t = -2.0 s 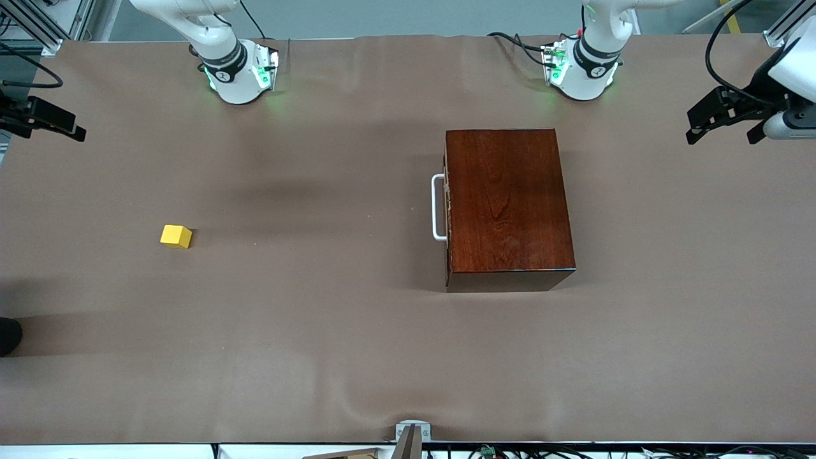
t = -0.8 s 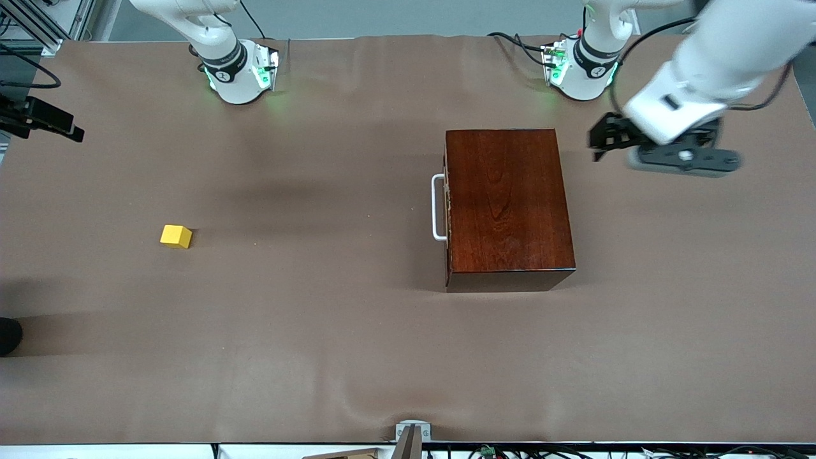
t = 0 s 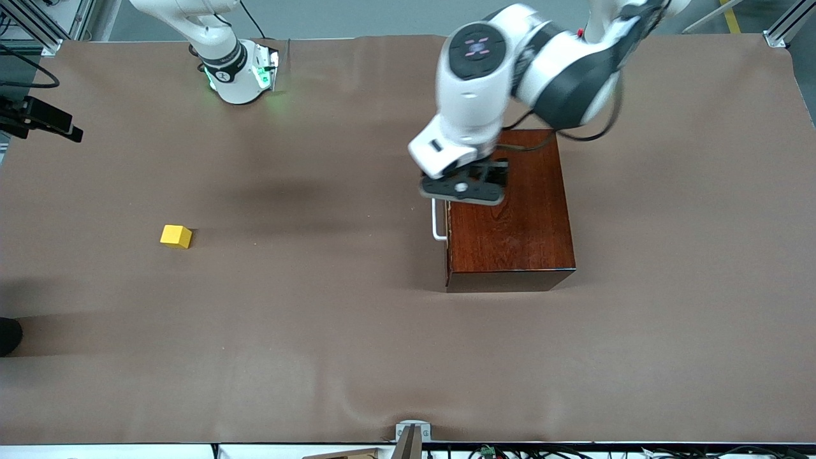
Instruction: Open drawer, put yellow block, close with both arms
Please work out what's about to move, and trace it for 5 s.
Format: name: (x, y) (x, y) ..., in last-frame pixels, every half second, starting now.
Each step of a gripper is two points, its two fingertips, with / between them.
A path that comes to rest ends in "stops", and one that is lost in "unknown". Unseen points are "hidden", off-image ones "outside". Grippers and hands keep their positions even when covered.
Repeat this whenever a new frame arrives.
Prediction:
wooden drawer with white handle: (498, 208) (498, 208) (498, 208) (498, 208) (498, 208) (498, 208) (498, 208) (494, 208) (476, 208) (460, 209) (448, 209)
robot's left gripper: (441, 184)/(486, 189) (392, 201)/(431, 203) (393, 206)/(430, 205) (400, 208)/(436, 207) (401, 208)/(436, 207) (403, 205)/(437, 204) (409, 205)/(441, 203) (399, 209)/(432, 207) (378, 208)/(412, 205) (361, 200)/(396, 196) (345, 197)/(381, 193)
robot's right gripper: (30, 134)/(80, 137) (31, 134)/(81, 137) (32, 134)/(82, 137) (32, 134)/(83, 137) (33, 134)/(84, 137) (34, 135)/(84, 138) (35, 138)/(85, 141) (41, 147)/(90, 151) (47, 162)/(95, 169) (60, 175)/(106, 181) (80, 192)/(122, 199)

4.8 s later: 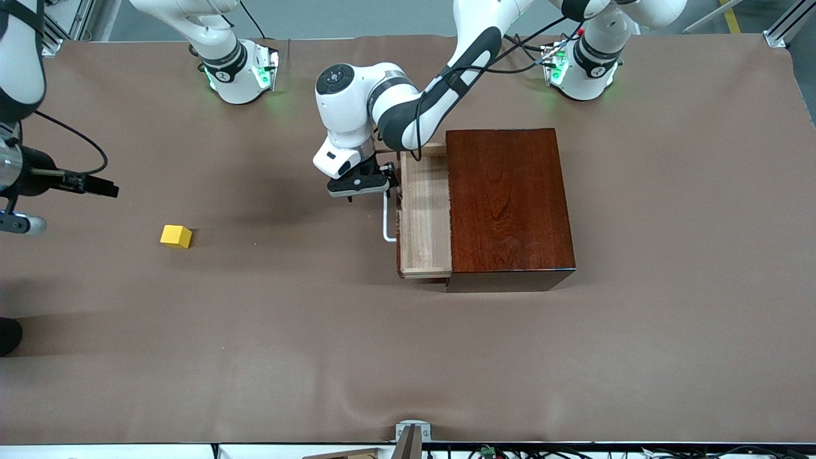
yellow block: (176, 236) (176, 236) (176, 236) (176, 236) (176, 236) (176, 236) (176, 236) (176, 236) (174, 237) (172, 231) (170, 219)
robot's left gripper: (351, 199)/(386, 194) (340, 193)/(375, 190) (337, 194)/(373, 191) (357, 196)/(399, 189) (445, 194)/(495, 181) (521, 194)/(575, 179) (615, 195)/(670, 182) (652, 195)/(709, 185) (693, 168)/(753, 168) (687, 147)/(746, 148) (683, 145)/(741, 147)
robot's right gripper: (71, 184)/(115, 192) (89, 200)/(129, 208) (107, 209)/(145, 217) (128, 216)/(163, 223) (137, 223)/(170, 229) (140, 232)/(173, 236) (149, 231)/(178, 234) (158, 232)/(180, 235) (161, 233)/(180, 235) (159, 228)/(178, 231) (157, 214)/(177, 217)

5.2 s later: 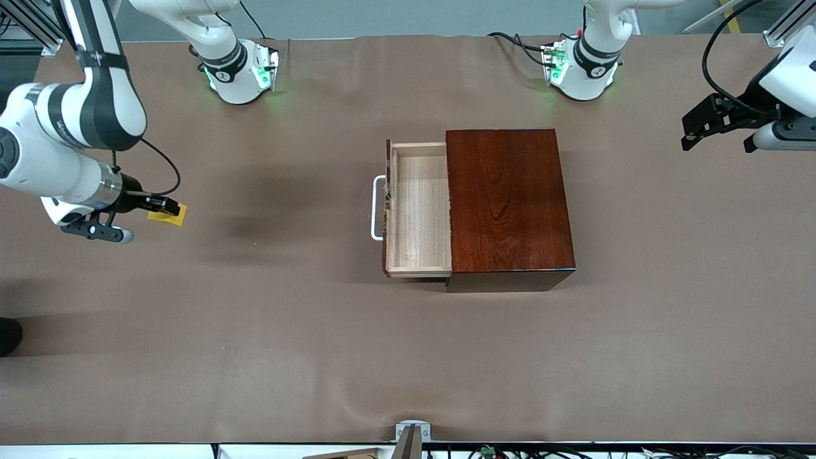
yellow block: (167, 213) (185, 200) (225, 187) (265, 175) (299, 174) (339, 179) (374, 186) (395, 191) (404, 193) (410, 196) (413, 197)
robot's left gripper: (685, 146)/(743, 148) (707, 150)/(765, 149) (707, 151)/(766, 150) (710, 151)/(769, 150) (716, 151)/(776, 150) (709, 164)/(767, 163) (702, 181)/(758, 181) (703, 181)/(761, 181) (715, 182)/(773, 179) (726, 184)/(783, 180) (725, 185)/(782, 181)
robot's right gripper: (155, 207)/(176, 211) (173, 192)/(194, 198) (215, 177)/(235, 188) (259, 162)/(277, 176) (293, 163)/(308, 180) (333, 169)/(344, 188) (372, 176)/(377, 198) (397, 180)/(400, 201) (410, 181)/(414, 202) (413, 183)/(417, 203) (412, 180)/(419, 213)

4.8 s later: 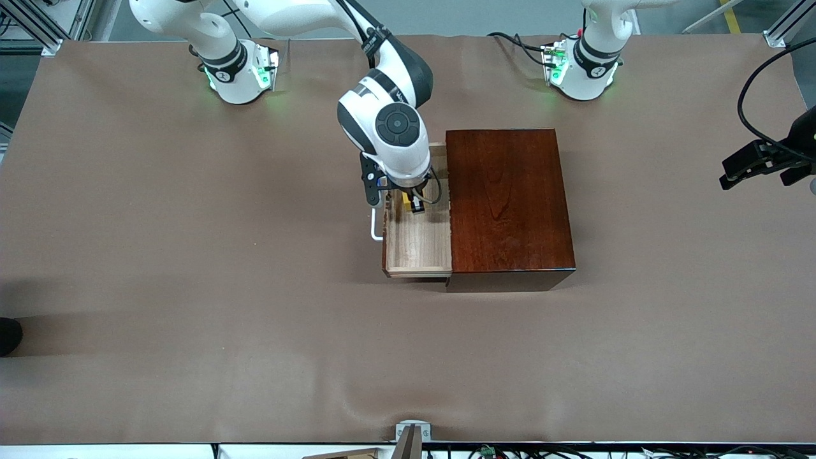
yellow block: (413, 198) (413, 197) (413, 196) (413, 196) (413, 196) (413, 196) (413, 196) (413, 196) (414, 196) (414, 196) (436, 195)
wooden drawer with white handle: (439, 209) (439, 209) (439, 209) (439, 209) (439, 209) (439, 209) (439, 209) (439, 209) (440, 209) (441, 209) (463, 208)
robot's left gripper: (725, 185)/(782, 181) (725, 185)/(782, 181) (719, 184)/(776, 181) (675, 187)/(730, 189) (588, 192)/(639, 190) (477, 196)/(524, 186) (390, 214)/(427, 195) (333, 220)/(363, 200) (334, 222)/(357, 201) (349, 229)/(369, 205) (373, 231)/(390, 205)
robot's right gripper: (413, 183)/(418, 207) (406, 183)/(412, 219) (381, 186)/(389, 225) (336, 183)/(349, 223) (291, 179)/(311, 219) (229, 174)/(258, 210) (167, 169)/(205, 195) (124, 170)/(166, 186) (76, 154)/(122, 158) (50, 151)/(103, 147) (49, 146)/(100, 139)

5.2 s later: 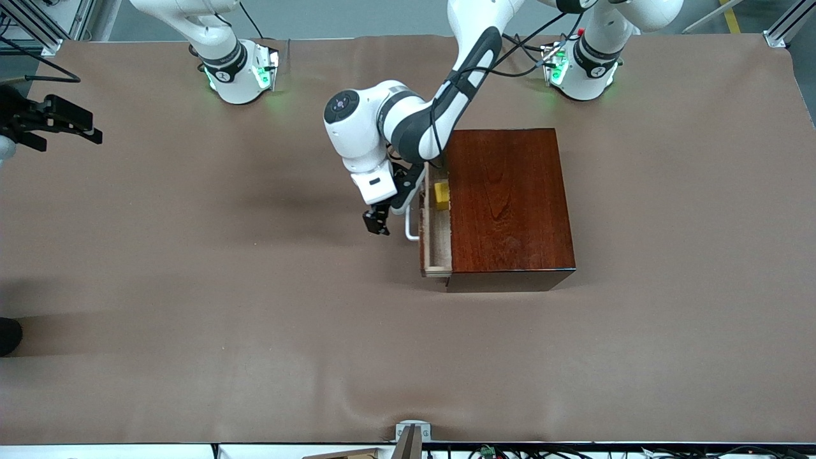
wooden drawer with white handle: (473, 208) (492, 208) stops
robot's left gripper: (385, 232)/(402, 204) (407, 234)/(420, 203) (417, 238)/(429, 206) (396, 228)/(414, 197) (416, 201)/(448, 172) (497, 177)/(536, 152) (585, 148)/(630, 127) (669, 132)/(720, 116) (692, 132)/(748, 122) (680, 137)/(738, 131) (676, 142)/(734, 140)

